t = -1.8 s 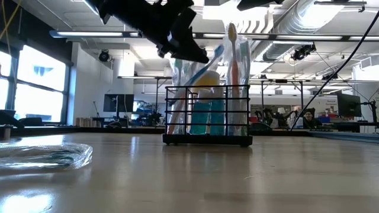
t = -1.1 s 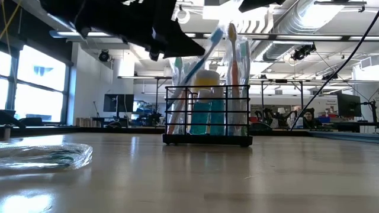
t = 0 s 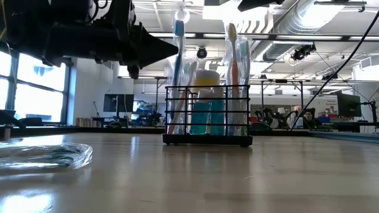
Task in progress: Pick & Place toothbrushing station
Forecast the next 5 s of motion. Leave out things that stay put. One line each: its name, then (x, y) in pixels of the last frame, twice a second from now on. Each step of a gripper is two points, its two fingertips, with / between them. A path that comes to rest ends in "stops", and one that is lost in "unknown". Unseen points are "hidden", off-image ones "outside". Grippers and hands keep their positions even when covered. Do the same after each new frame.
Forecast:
light blue wrapped toothbrush: (176, 67) (182, 90) stops
green wrapped toothbrush: (37, 154) (37, 154) (37, 154) (37, 154) (37, 154) (37, 154) (37, 154) (36, 154) (36, 155) (34, 155) (49, 99)
robot's left gripper: (177, 50)/(177, 50) (180, 79)/(180, 79) (182, 74)/(182, 74) (182, 73)/(182, 70) (182, 75)/(180, 64) (172, 71)/(171, 64) (96, 80)/(77, 71) outside outside outside outside
robot's right gripper: outside/(238, 10) outside/(238, 10) outside/(238, 10) outside/(238, 10) outside/(238, 10) outside/(239, 11) outside/(239, 11) outside/(237, 9) outside/(237, 9) outside/(237, 9) (230, 8)/(232, 23)

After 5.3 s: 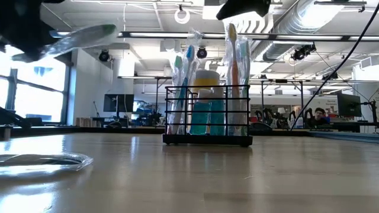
green wrapped toothbrush: (64, 43) (130, 32) (174, 18) (176, 9) (187, 20) (201, 26) hidden hidden hidden (346, 2) (313, 4)
robot's left gripper: (39, 58)/(39, 58) (114, 39)/(114, 39) (151, 6)/(151, 7) (160, 6)/(160, 6) (162, 4)/(162, 5) outside/(157, 10) outside outside/(120, 10) (125, 22)/(110, 40) (132, 45)/(115, 59) (142, 80)/(119, 89)
robot's right gripper: outside/(217, 18) outside/(184, 25) (167, 7)/(172, 30) (166, 1)/(170, 26) (167, 8)/(170, 23) (173, 23)/(174, 25) outside outside outside outside outside

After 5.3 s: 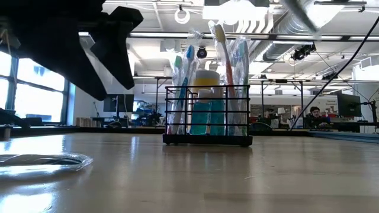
green wrapped toothbrush: (294, 6) (261, 25) (229, 44) (222, 44) (220, 43) (225, 39) (238, 20) (244, 10) (243, 13) (243, 16) (215, 14)
robot's left gripper: (127, 88)/(102, 98) (132, 83)/(109, 93) (129, 88)/(107, 98) (128, 92)/(106, 102) (128, 92)/(105, 102) (125, 94)/(103, 102) (144, 39)/(138, 45) outside outside outside outside
robot's right gripper: outside outside (218, 20)/(217, 21) (203, 26)/(202, 27) (204, 26)/(203, 27) (205, 24)/(204, 24) outside outside outside outside outside/(223, 2)

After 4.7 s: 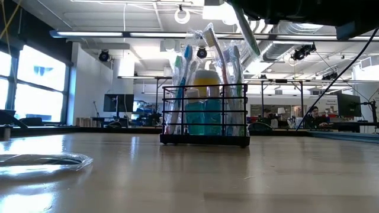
green wrapped toothbrush: (242, 17) (197, 12) (165, 17) (172, 50) (171, 74) (173, 80) (174, 85) stops
robot's left gripper: outside outside outside (181, 17)/(181, 16) (181, 45)/(181, 44) (181, 63)/(181, 62) (177, 50)/(179, 41) outside outside outside outside

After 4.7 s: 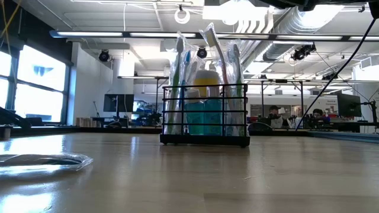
dark blue wrapped toothbrush: (33, 161) (33, 159) (40, 88) (76, 34) (140, 19) (184, 27) (227, 34) (259, 31) (261, 35) (253, 53) (249, 61)
robot's left gripper: outside outside outside (41, 36)/(41, 36) outside (182, 9)/(182, 9) (203, 8)/(203, 8) (229, 4)/(229, 4) outside outside outside/(229, 1)
robot's right gripper: outside outside outside outside outside outside/(221, 21) outside/(222, 25) outside/(225, 31) (235, 2)/(227, 24) (232, 11)/(232, 12) (234, 12)/(233, 12)

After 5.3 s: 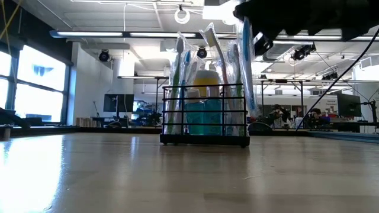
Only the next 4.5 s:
dark blue wrapped toothbrush: (247, 60) (261, 22) (252, 27) (242, 35) (233, 47) (233, 73) (233, 78) (232, 81) stops
robot's left gripper: outside outside (149, 22)/(145, 20) (149, 26)/(145, 25) (148, 27)/(143, 25) (150, 25)/(145, 23) (148, 25)/(143, 22) (148, 25)/(143, 22) (148, 25)/(143, 22) (142, 27)/(136, 21)
robot's right gripper: (236, 9)/(235, 10) outside outside (230, 20)/(230, 20) (229, 23)/(229, 24) (226, 52)/(226, 52) (226, 60)/(226, 61) (227, 55)/(227, 58) (234, 22)/(237, 30) outside

